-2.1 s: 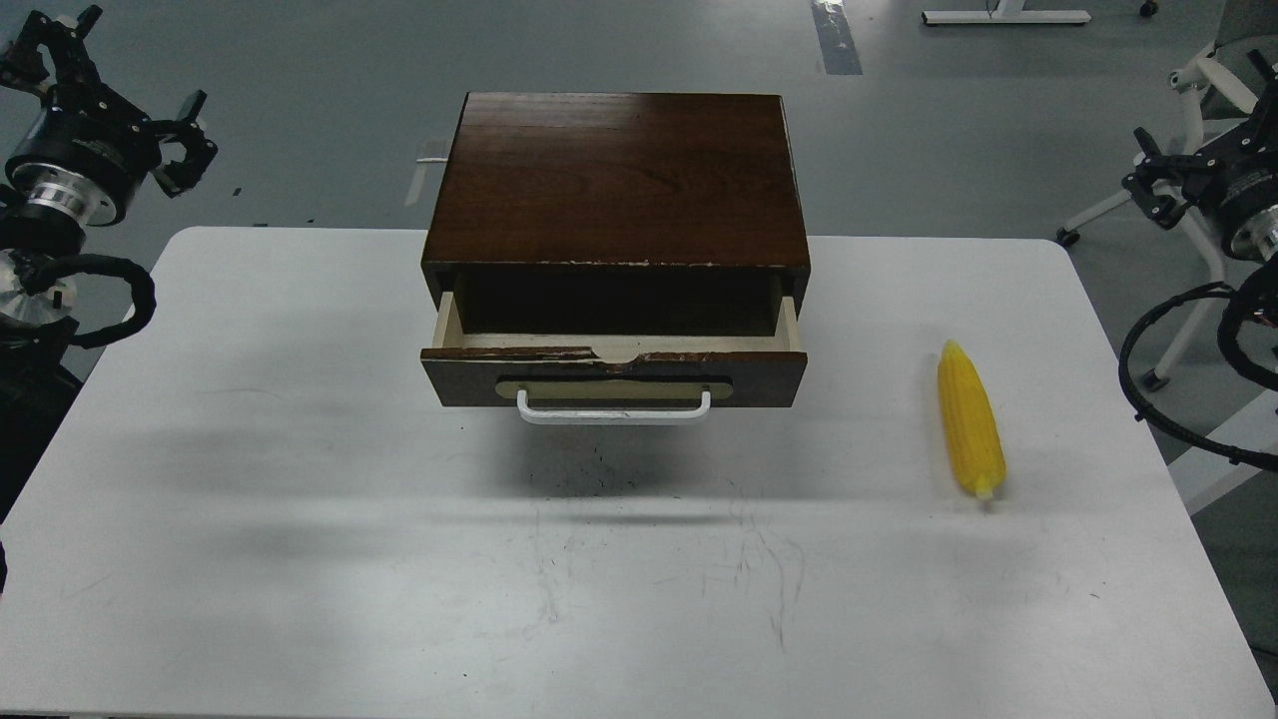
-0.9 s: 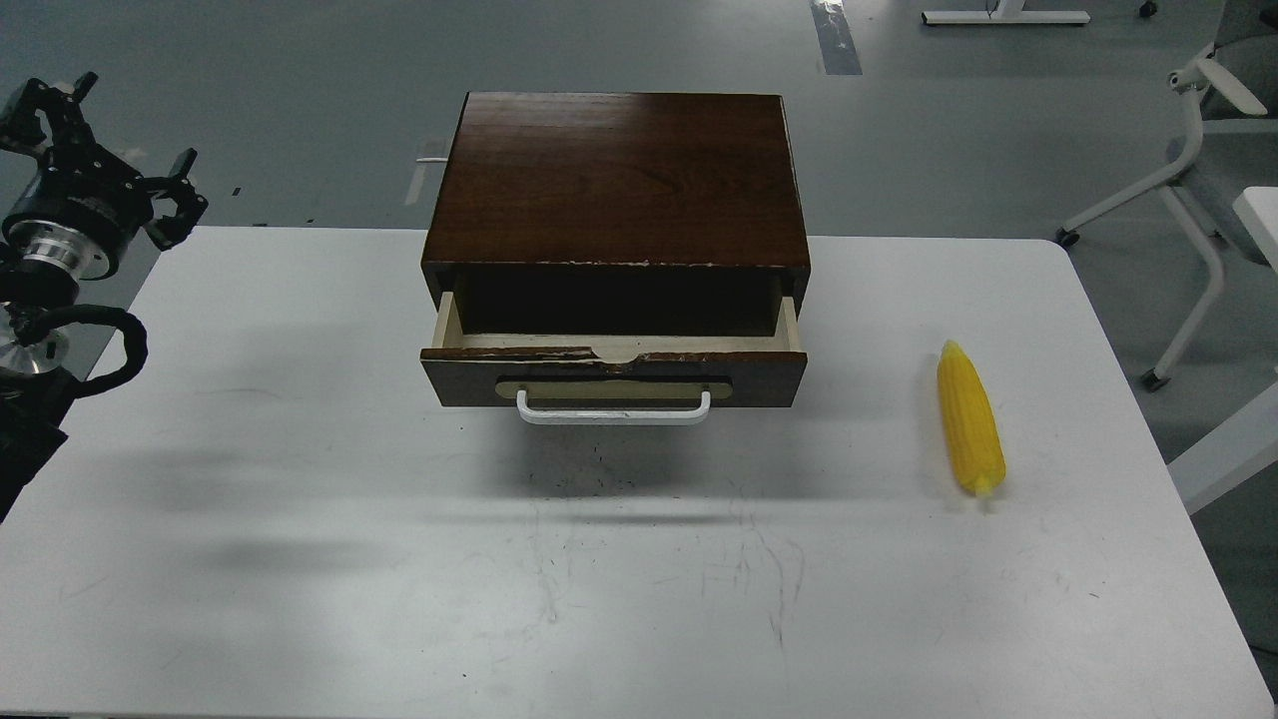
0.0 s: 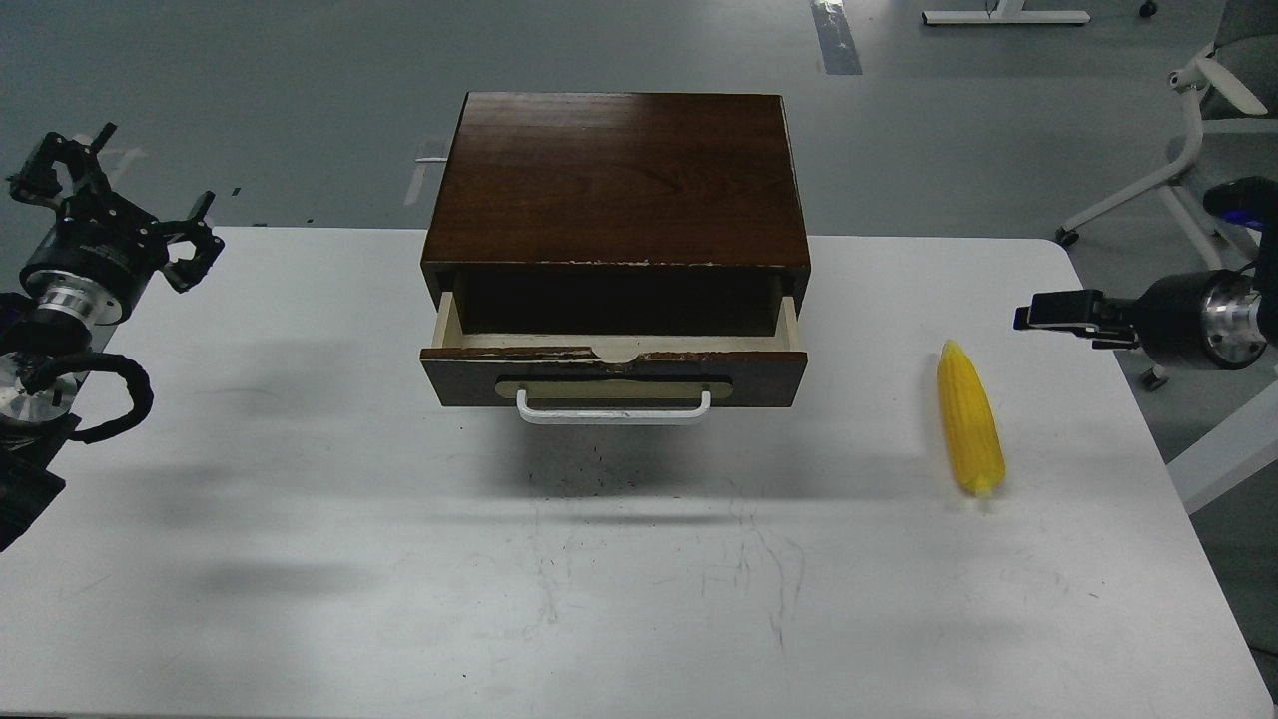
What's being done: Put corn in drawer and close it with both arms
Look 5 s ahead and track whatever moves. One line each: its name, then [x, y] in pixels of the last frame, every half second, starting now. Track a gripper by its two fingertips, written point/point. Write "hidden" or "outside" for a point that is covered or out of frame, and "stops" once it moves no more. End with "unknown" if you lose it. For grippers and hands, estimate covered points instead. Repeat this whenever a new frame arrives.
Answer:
yellow corn cob: [971, 419] [971, 419] [969, 411] [984, 321] [894, 63] [772, 147] [656, 246] [639, 290] [653, 282] stops
robot's left gripper: [93, 129]/[189, 189] [74, 145]/[171, 203] [68, 151]/[165, 208] [48, 150]/[147, 207] [15, 142]/[118, 201] outside/[94, 197] outside/[51, 186] outside/[28, 192] outside/[7, 117] outside/[85, 109] outside/[255, 82]
robot's right gripper: [1016, 324]/[1089, 343] [972, 383]/[1032, 393] [926, 405]/[965, 409] [996, 326]/[1004, 327] [854, 44]/[856, 43] [647, 178]/[649, 174] [631, 303]/[635, 252] [646, 332]/[652, 260] [600, 214]/[653, 135] outside outside

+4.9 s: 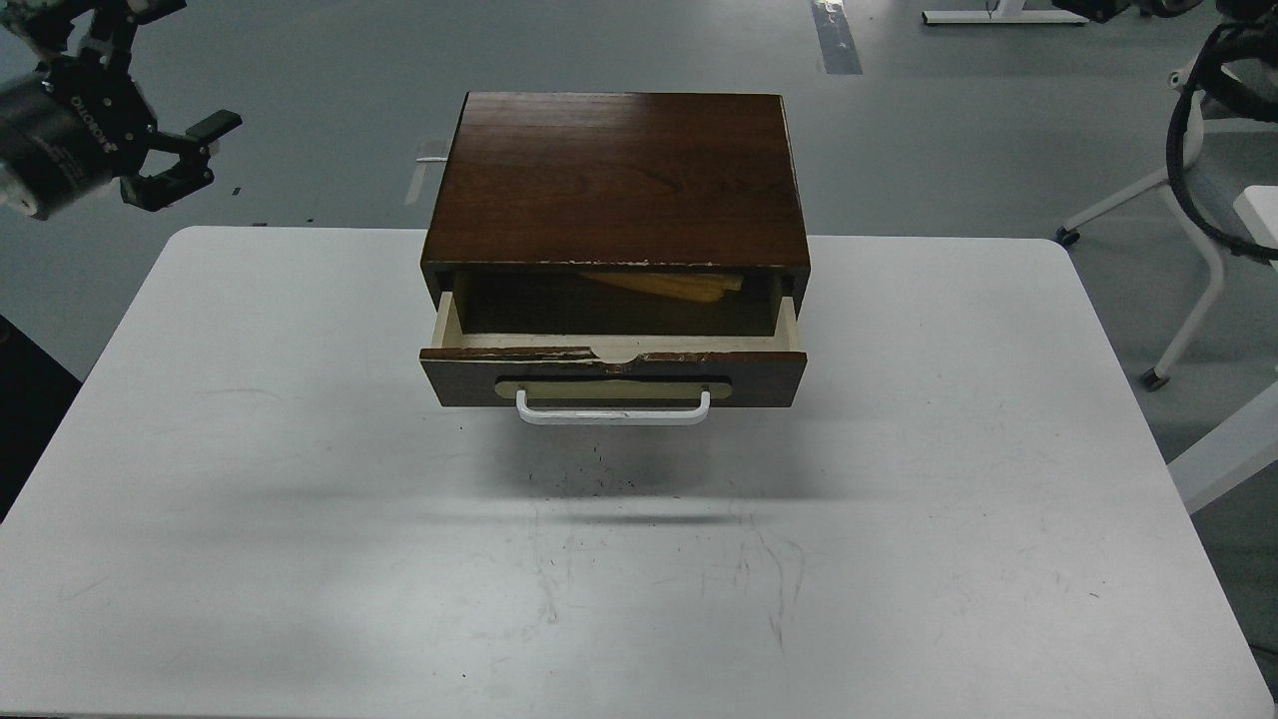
wooden drawer with white handle: [613, 347] [613, 347] [613, 347] [613, 347] [613, 347] [611, 340] [610, 328] [609, 318] [609, 309] [613, 300] [613, 300]
robot's left gripper: outside/[214, 101] [419, 11]/[424, 100] [662, 290]/[647, 286] [641, 409]/[641, 409] [623, 431]/[623, 431] [598, 410]/[598, 410] [580, 388]/[580, 388] [570, 379]/[570, 379] [568, 368]/[568, 368] [561, 336]/[561, 336] [601, 345]/[601, 345]
robot's right gripper: outside outside/[1093, 89] [1187, 53]/[1117, 139] [1175, 63]/[1106, 148] [1171, 95]/[1105, 176] stops

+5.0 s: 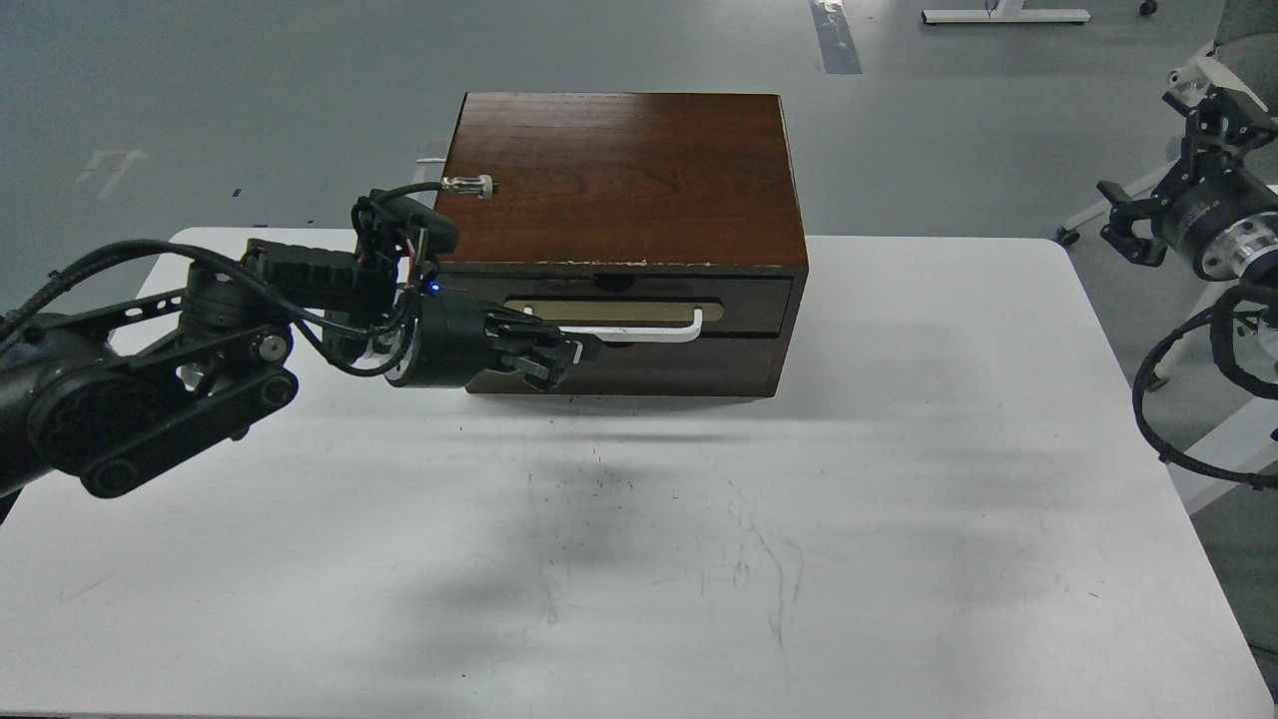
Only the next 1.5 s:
robot's left gripper: [603, 342]/[603, 342] [462, 14]/[478, 109] outside/[233, 50] [88, 115]/[185, 177]
robot's right gripper: [1173, 100]/[1108, 181] [1191, 81]/[1118, 162] [1245, 83]/[1151, 151] [1206, 101]/[1116, 169]

